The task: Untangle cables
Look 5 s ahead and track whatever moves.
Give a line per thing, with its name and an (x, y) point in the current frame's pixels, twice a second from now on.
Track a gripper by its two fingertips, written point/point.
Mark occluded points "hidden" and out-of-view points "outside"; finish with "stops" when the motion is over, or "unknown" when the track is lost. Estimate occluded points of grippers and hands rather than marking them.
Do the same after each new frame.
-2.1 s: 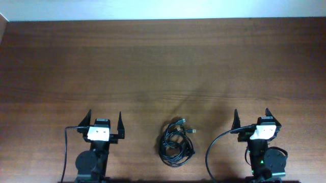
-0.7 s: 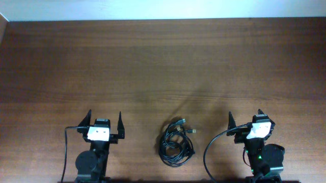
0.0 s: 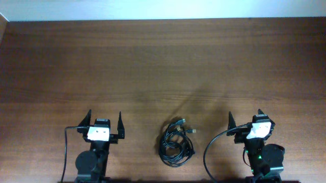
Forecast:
robot's left gripper: (92, 110)/(120, 112) (92, 109)/(120, 111) (93, 111)/(121, 114) (92, 113)/(120, 116) (96, 111)/(122, 114) (101, 107)/(126, 111) (107, 106)/(131, 111) (114, 107)/(137, 113) (127, 119)/(148, 127) (135, 121)/(155, 131) (145, 126)/(163, 136)

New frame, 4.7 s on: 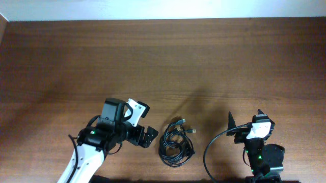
tangled black cable bundle: (176, 144) (176, 144) (176, 144) (176, 144) (176, 144) (176, 144) (176, 144) (176, 143) (176, 140) (177, 138) (178, 137)
robot's left gripper: (138, 123)/(157, 133) (148, 129)/(166, 139) (155, 127)/(167, 135) (158, 131)/(169, 137) (162, 132)/(169, 135) (161, 130)/(169, 134) (162, 133)/(169, 136) (166, 135)/(167, 135) (168, 131)/(168, 131) (168, 121)/(169, 122) (173, 118)/(173, 119)
robot's right gripper: (230, 113)/(257, 110) (230, 113)/(257, 110) (230, 113)/(257, 110) (230, 113)/(257, 110) (230, 113)/(257, 110) (230, 113)/(257, 110) (230, 113)/(257, 110) (230, 113)/(257, 110) (230, 113)/(257, 110) (230, 113)/(257, 110) (218, 118)/(240, 111)

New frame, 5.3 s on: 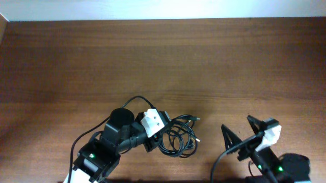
tangled black cable bundle: (179, 136) (180, 150) (185, 154) (189, 154) (193, 153) (194, 153) (196, 150) (196, 149) (197, 149) stops
robot's left gripper: (171, 123)/(172, 124) (177, 133)/(177, 134) (181, 141)/(181, 142) (185, 140)/(185, 141) (191, 136)/(191, 138) (192, 139)/(192, 140) (194, 137)/(194, 139) (194, 137)/(194, 139) (194, 140)/(193, 141) (195, 135)/(194, 137) (195, 141)/(195, 142)
robot's right gripper: (223, 126)/(247, 117) (219, 146)/(241, 132) (211, 160)/(225, 135) (213, 156)/(222, 140) (214, 156)/(222, 141) (213, 158)/(221, 141) (213, 164)/(218, 145) (214, 160)/(217, 149) (215, 155)/(216, 152) (214, 157)/(216, 151) (214, 159)/(216, 150)

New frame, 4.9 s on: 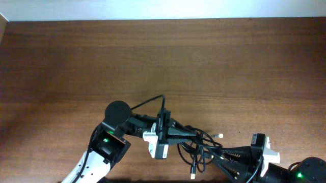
tangled black cable bundle: (199, 148) (198, 150) (196, 151) (195, 152) (191, 154) (192, 154) (193, 149) (192, 141) (191, 135) stops
robot's left gripper: (196, 138)/(195, 139) (194, 146)/(193, 148) (192, 150)/(192, 151) (192, 152)/(192, 152) (192, 152)/(192, 152) (193, 145)/(193, 145) (190, 133)/(190, 133) (190, 128)/(190, 128) (191, 122)/(191, 122) (190, 121)/(190, 121) (186, 114)/(188, 119)
robot's right gripper: (214, 159)/(216, 151) (214, 156)/(219, 144) (216, 151)/(224, 136) (215, 154)/(220, 142) (216, 151)/(217, 150) (216, 150)/(216, 150) (216, 148)/(216, 148) (216, 149)/(216, 149) (216, 151)/(217, 148) (212, 158)/(221, 140) (212, 159)/(222, 138)

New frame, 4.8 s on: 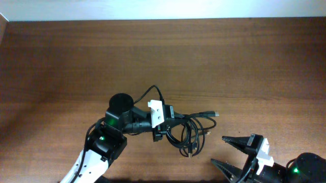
tangled black cable bundle: (188, 132) (191, 138) (192, 139) (192, 139) (192, 139) (192, 139) (192, 139) (192, 139) (192, 139) (187, 137) (184, 132)
robot's left gripper: (188, 118)/(188, 120) (185, 114)/(187, 121) (169, 117)/(176, 129) (162, 123)/(177, 138) (157, 128)/(175, 138) (158, 131)/(176, 140) (153, 126)/(174, 131) (159, 126)/(181, 134) (154, 124)/(176, 132) (158, 126)/(167, 130) (162, 127)/(163, 128)

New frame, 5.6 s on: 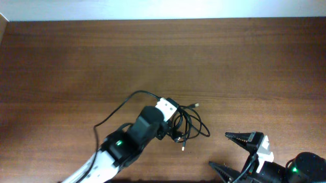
tangled black cable bundle: (186, 125) (183, 127) (187, 127) (193, 136) (198, 140) (200, 140) (201, 139) (201, 138) (198, 135) (188, 128) (182, 124)
robot's left gripper: (166, 110)/(167, 111) (165, 105)/(167, 106) (170, 104)/(171, 105) (182, 114)/(183, 115) (184, 115)/(185, 117) (190, 119)/(191, 120) (191, 119)/(192, 120) (192, 119)/(193, 120) (185, 118)/(186, 119) (164, 111)/(165, 112) (164, 111)/(165, 112)
robot's right gripper: (210, 162)/(225, 135) (211, 158)/(226, 134) (210, 159)/(226, 135) (214, 155)/(226, 136) (217, 148)/(225, 135) (221, 141)/(222, 139) (219, 142)/(225, 133) (223, 136)/(223, 136) (225, 142)/(225, 142) (225, 143)/(238, 132) (218, 150)/(240, 129)

